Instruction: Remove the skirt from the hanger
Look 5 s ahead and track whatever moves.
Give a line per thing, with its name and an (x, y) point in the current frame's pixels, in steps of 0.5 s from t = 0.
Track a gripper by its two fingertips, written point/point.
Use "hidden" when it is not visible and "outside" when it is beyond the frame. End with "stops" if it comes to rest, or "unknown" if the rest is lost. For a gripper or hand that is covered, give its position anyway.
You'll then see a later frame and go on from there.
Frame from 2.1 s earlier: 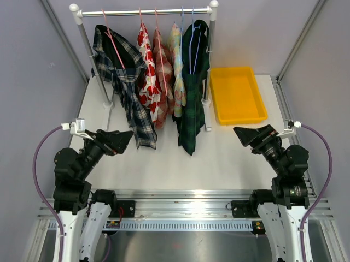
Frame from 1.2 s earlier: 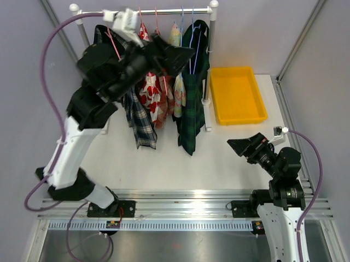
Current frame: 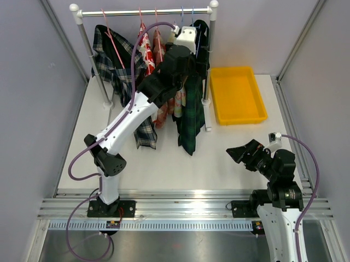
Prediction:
dark green plaid skirt: (192, 86) (192, 87) (192, 88) (191, 89) (189, 89) (188, 89) (186, 94) (186, 101) (199, 116) (229, 98) (252, 70)
pastel floral skirt: (177, 70) (176, 70) (175, 70) (175, 70) (174, 70) (173, 70) (173, 70) (176, 71) (182, 72) (185, 72) (186, 71)
blue wire hanger: (194, 44) (194, 44) (194, 44) (192, 43) (189, 40) (186, 38) (186, 42) (187, 47) (186, 68) (176, 95) (169, 102)
robot's left gripper: (182, 59)/(204, 61) (186, 56)/(206, 59) (185, 58)/(201, 60) (191, 55)/(191, 55) (189, 50)/(189, 50) (181, 37)/(181, 37) (189, 46)/(189, 46) (187, 44)/(187, 44) (192, 61)/(192, 61) (162, 91)/(162, 91) (170, 107)/(170, 107)
robot's right gripper: (228, 150)/(239, 155) (227, 151)/(238, 157) (227, 151)/(238, 157) (227, 150)/(238, 156) (229, 130)/(241, 134) (206, 101)/(221, 102) (173, 108)/(191, 106) (177, 119)/(177, 119) (199, 137)/(199, 137) (251, 67)/(251, 67) (267, 31)/(267, 31)

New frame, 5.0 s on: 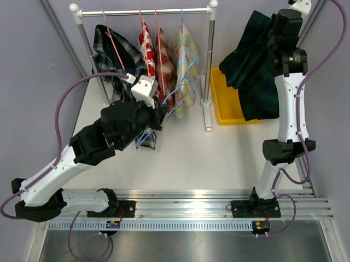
dark green plaid skirt: (253, 68) (248, 79) (244, 91) (241, 98) stops
pastel floral skirt: (186, 71) (186, 72) (186, 73) (186, 73) (186, 73) (186, 74) (185, 78) (183, 83) (177, 94) (175, 96) (179, 99)
red plaid skirt: (165, 76) (165, 77) (164, 78) (164, 78) (165, 78) (166, 78) (164, 79) (163, 79) (160, 84) (158, 86) (159, 87)
white skirt with red flowers: (149, 75) (149, 75) (149, 75) (149, 75) (149, 75) (149, 75) (149, 75) (149, 75) (148, 82) stops
blue wire hanger: (168, 103) (178, 82) (189, 60) (197, 47) (202, 48) (207, 50) (206, 50) (206, 50) (205, 55) (207, 57) (205, 58)
blue wire hanger: (183, 45) (183, 45) (183, 45) (183, 45) (183, 45) (183, 45) (181, 47) (180, 49) (176, 53) (176, 56) (174, 56)
pink wire hanger: (160, 52) (160, 52) (160, 52) (160, 52) (160, 52) (160, 52) (160, 52) (160, 52) (157, 57) stops
white clothes rack: (149, 63) (149, 63) (149, 63) (149, 63) (149, 63) (149, 63) (149, 63) (149, 63) (149, 68) stops
yellow plastic tray: (237, 96) (238, 99) (240, 103) stops
robot's left gripper: (169, 107)/(169, 107) (185, 77)/(185, 77) (191, 43)/(191, 43) (201, 52)/(202, 52) (177, 52)/(197, 50) (171, 51)/(189, 49) (185, 52)/(185, 52) (181, 53)/(181, 53) (178, 60)/(178, 60) stops
robot's right gripper: (266, 31)/(266, 31) (223, 112)/(238, 119) (223, 116)/(237, 123) (224, 124)/(239, 130) (224, 125)/(239, 132) (225, 128)/(239, 135) (225, 129)/(240, 136) (204, 111)/(219, 112) (174, 103)/(190, 101) (164, 109)/(181, 105) (171, 111)/(180, 109)

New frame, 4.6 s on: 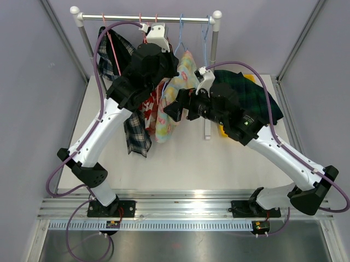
pastel floral skirt: (175, 97) (181, 99) (186, 101) (192, 132) (233, 129) (255, 108) (241, 102) (237, 100) stops
red plaid skirt: (158, 86) (160, 87) (161, 87) (164, 87) (165, 86) (166, 83) (167, 80) stops
white skirt with red flowers: (148, 84) (147, 85) (147, 85) (148, 84) (149, 82) (151, 80) (152, 76) stops
blue wire hanger: (176, 56) (174, 56) (172, 57) (168, 55) (169, 59) (175, 58) (183, 51) (190, 44) (194, 45) (197, 53) (196, 53)
pink wire hanger: (157, 60) (156, 60) (156, 60) (157, 60) (159, 59) (162, 57) (165, 54) (167, 54) stops
robot's left gripper: (178, 60)/(178, 60) (178, 61)/(178, 61) (172, 60)/(172, 60) (159, 46)/(159, 46) (166, 64)/(166, 64) (167, 62)/(167, 62) (177, 55)/(177, 55) (185, 43)/(185, 43) (190, 49)/(195, 50) (160, 43)/(169, 43) (164, 59)/(172, 59)
robot's right gripper: (165, 109)/(182, 104) (173, 110)/(178, 109) (190, 137)/(190, 137) (214, 152)/(214, 152) (260, 75)/(260, 75) (281, 24)/(281, 24) (239, 103)/(256, 110) (230, 117)/(246, 125) (229, 120)/(245, 128) (230, 124)/(245, 132) (231, 126)/(246, 134)

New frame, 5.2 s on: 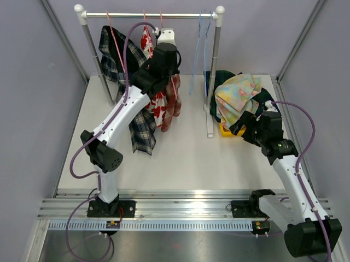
red plaid skirt: (170, 81) (167, 80) (165, 79) (165, 81) (166, 83) (172, 110) (193, 130) (220, 109) (231, 108) (242, 107) (246, 106)
pink wire hanger: (168, 55) (164, 52) (159, 49) (157, 53) (158, 54) (162, 54) (158, 59) (156, 85) (166, 64) (175, 45) (175, 45)
robot's left gripper: (169, 62)/(172, 62) (170, 62)/(170, 62) (163, 56)/(163, 56) (162, 64)/(162, 64) (161, 65)/(161, 65) (164, 58)/(164, 58) (149, 71)/(149, 71) (152, 96)/(152, 96) (160, 93)/(160, 93) (173, 58)/(174, 58) (174, 52)/(174, 52)
robot's right gripper: (230, 128)/(246, 135) (218, 123)/(234, 126) (167, 114)/(186, 109) (157, 116)/(175, 111) (172, 111)/(172, 111) (183, 152)/(183, 152) (197, 149)/(197, 149) (256, 63)/(256, 63) (270, 42)/(270, 42) (251, 93)/(252, 93) (236, 110)/(252, 119)

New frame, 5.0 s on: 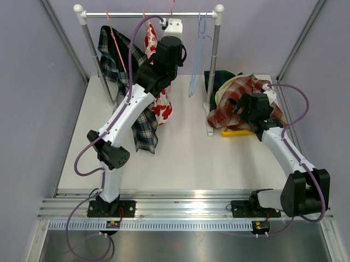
white skirt with red flowers: (157, 78) (157, 78) (157, 78) (156, 79) (161, 77) (161, 83) (159, 90) (157, 95) (176, 122) (221, 151) (266, 91)
blue wire hanger: (201, 53) (206, 52) (202, 53) (206, 53) (204, 53) (202, 53) (206, 53) (205, 53) (208, 53) (207, 52) (211, 50)
pink wire hanger: (174, 45) (183, 52) (181, 52) (184, 52) (182, 53) (183, 53) (185, 53) (185, 53) (188, 53) (185, 53) (187, 51)
pink wire hanger: (149, 54) (149, 54) (149, 54) (150, 54) (158, 53) (154, 48) (154, 48) (151, 49) (142, 46) (138, 55) (140, 59)
robot's left gripper: (173, 52)/(173, 52) (177, 66)/(184, 67) (142, 49)/(156, 50) (153, 61)/(162, 61) (158, 63)/(158, 63) (155, 48)/(155, 48) (157, 55)/(157, 55) (149, 54)/(149, 54) (139, 47)/(139, 47) (136, 65)/(136, 65) (139, 68)/(139, 68)
robot's right gripper: (236, 109)/(253, 117) (234, 114)/(251, 123) (236, 121)/(252, 130) (238, 124)/(255, 133) (235, 124)/(251, 132) (206, 102)/(228, 103) (152, 116)/(176, 108) (156, 118)/(156, 118) (186, 162)/(186, 162) (237, 114)/(237, 114) (287, 50)/(287, 50)

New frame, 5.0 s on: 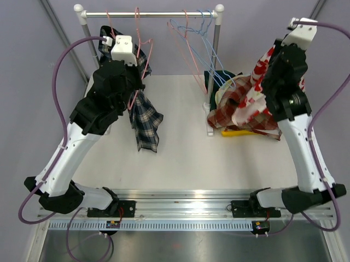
white skirt with red flowers: (269, 87) (254, 85) stops
navy and white plaid skirt: (133, 86) (133, 86) (133, 86) (133, 86) (133, 86) (133, 87) (131, 94) (131, 93) (136, 93) (140, 106) (149, 123)
blue wire hanger: (212, 50) (213, 49) (212, 48) (209, 51) (206, 52) (201, 53) (201, 52) (205, 53) (204, 51) stops
pink wire hanger: (188, 51) (189, 50) (195, 49) (186, 52) (189, 53) (184, 52) (184, 53) (182, 51) (181, 50) (180, 50) (183, 51)
pink wire hanger: (140, 59) (154, 46) (170, 44) (173, 52) (173, 53) (173, 52) (171, 52) (168, 50) (169, 50) (171, 51) (173, 52)
pink wire hanger: (117, 47) (117, 47) (119, 46) (119, 46) (119, 46) (119, 47) (119, 47) (115, 41) (118, 42) (121, 50) (121, 74)
robot's left gripper: (139, 68)/(139, 68) (155, 50)/(155, 50) (168, 57)/(169, 57) (139, 53)/(160, 54) (106, 54)/(127, 52) (124, 59)/(127, 58) (121, 55)/(121, 55) (120, 51)/(120, 51) (126, 50)/(126, 50) (125, 52)/(125, 52) (123, 72)/(123, 72)
robot's right gripper: (290, 47)/(290, 47) (246, 96)/(265, 103) (238, 112)/(255, 120) (239, 116)/(256, 125) (241, 122)/(258, 130) (240, 124)/(257, 133) (236, 101)/(254, 104) (139, 108)/(162, 98) (127, 119)/(148, 111) (139, 147)/(139, 147) (149, 149)/(149, 149)

